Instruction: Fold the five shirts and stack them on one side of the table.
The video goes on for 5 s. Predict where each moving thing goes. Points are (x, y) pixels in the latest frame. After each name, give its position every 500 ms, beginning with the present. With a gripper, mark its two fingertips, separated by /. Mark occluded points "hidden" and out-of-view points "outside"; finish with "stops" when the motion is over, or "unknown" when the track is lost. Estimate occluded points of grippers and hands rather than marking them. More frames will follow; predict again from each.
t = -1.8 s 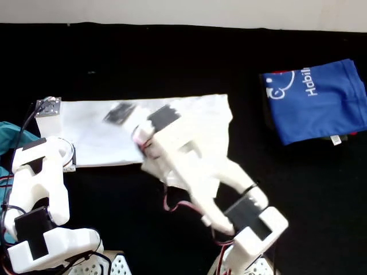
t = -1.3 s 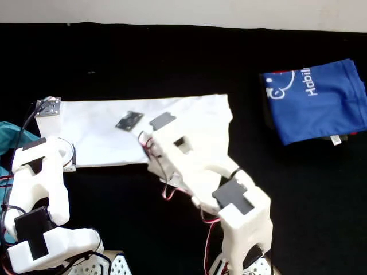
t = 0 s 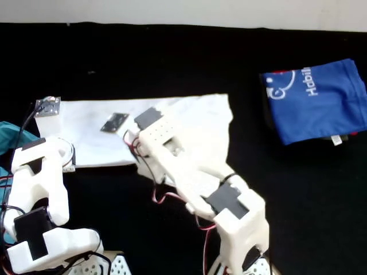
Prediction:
white shirt: (148, 138) (148, 138) (148, 138) (148, 138) (148, 138) (147, 138) (145, 134) (143, 132) stops
right gripper: (155, 167)/(165, 160) (156, 166)/(166, 159) (155, 170)/(166, 162) (169, 185)/(180, 177) (179, 183)/(188, 177) (190, 175)/(194, 172) (200, 138)/(204, 136) (207, 117)/(211, 116) (212, 103)/(218, 101) (193, 116)/(203, 111) (189, 156)/(198, 151)

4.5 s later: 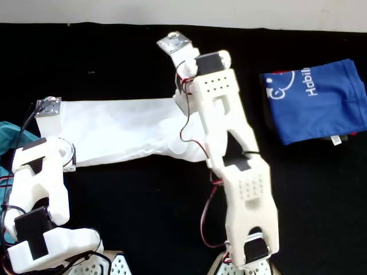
right gripper: (193, 116)/(203, 111) (189, 156)/(198, 151) (203, 133)/(212, 129) (213, 112)/(222, 109) (210, 112)/(219, 109) (200, 116)/(209, 113) (161, 133)/(170, 128) (158, 125)/(167, 120) (178, 120)/(187, 116) (213, 143)/(223, 140) (223, 174)/(231, 172)

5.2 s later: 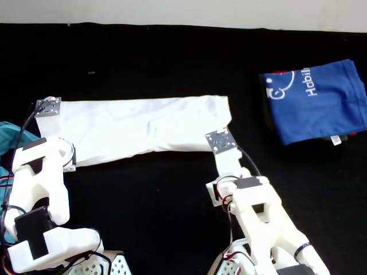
white shirt: (140, 128) (140, 128) (140, 128) (140, 128) (139, 128) (141, 128) (156, 126) (171, 124) (180, 124) stops
left gripper: (64, 160)/(58, 160) (67, 157)/(59, 158) (72, 144)/(57, 147) (65, 127)/(43, 133) (64, 126)/(51, 129) (72, 123)/(67, 124) (120, 116)/(115, 116) (168, 109)/(163, 108) (201, 104)/(195, 103) (185, 119)/(177, 116) (196, 137)/(187, 132)
right gripper: (227, 187)/(235, 184) (227, 188)/(235, 186) (227, 188)/(235, 186) (227, 188)/(235, 186) (227, 188)/(235, 186) (228, 189)/(236, 187) (237, 193)/(245, 191) (246, 196)/(254, 196) (251, 199)/(259, 199) stops

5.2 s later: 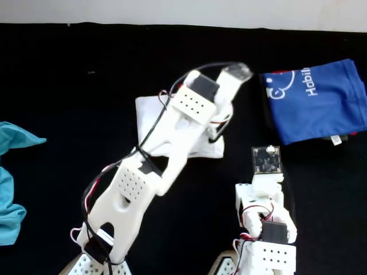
left gripper: (212, 142)/(203, 135) (216, 147)/(207, 140) (219, 148)/(209, 140) (215, 132)/(205, 126) (211, 117)/(202, 112) (179, 122)/(169, 119) (128, 139)/(118, 139) (97, 156)/(87, 157) (94, 172)/(86, 173) (93, 181)/(86, 182) (93, 181)/(86, 182)
right gripper: (251, 199)/(259, 199) (251, 199)/(259, 199) (251, 199)/(259, 199) (251, 199)/(259, 199) (251, 199)/(259, 199) (250, 199)/(258, 199) (250, 199)/(258, 199) (250, 199)/(258, 199) (250, 198)/(258, 198) (246, 185)/(256, 185) (238, 152)/(251, 151)

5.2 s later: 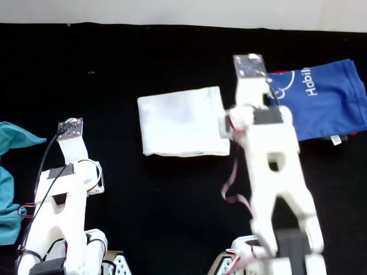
white shirt: (183, 123) (183, 123) (183, 123) (193, 117) (244, 99) (284, 101) (304, 94) (309, 97) (313, 101) stops
right gripper: (234, 139)/(249, 137) (219, 130)/(237, 128) (204, 121)/(225, 119) (221, 113)/(227, 113) (261, 88)/(266, 88) (311, 94)/(316, 95) (331, 85)/(336, 86) (338, 93)/(343, 95) (344, 96)/(355, 98) (334, 85)/(347, 88) (296, 92)/(309, 94)

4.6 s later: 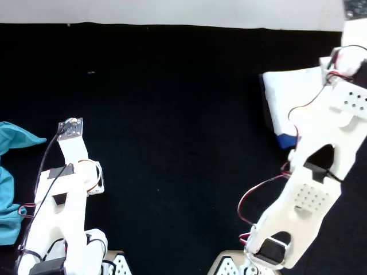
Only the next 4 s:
left gripper: (93, 181)/(86, 182) (93, 181)/(86, 182) (93, 181)/(86, 182) (91, 181)/(84, 182) (82, 180)/(75, 181) (77, 179)/(69, 181) outside outside outside
right gripper: (333, 83)/(346, 86) (284, 105)/(297, 106) (239, 162)/(249, 161) (241, 185)/(249, 183) stops

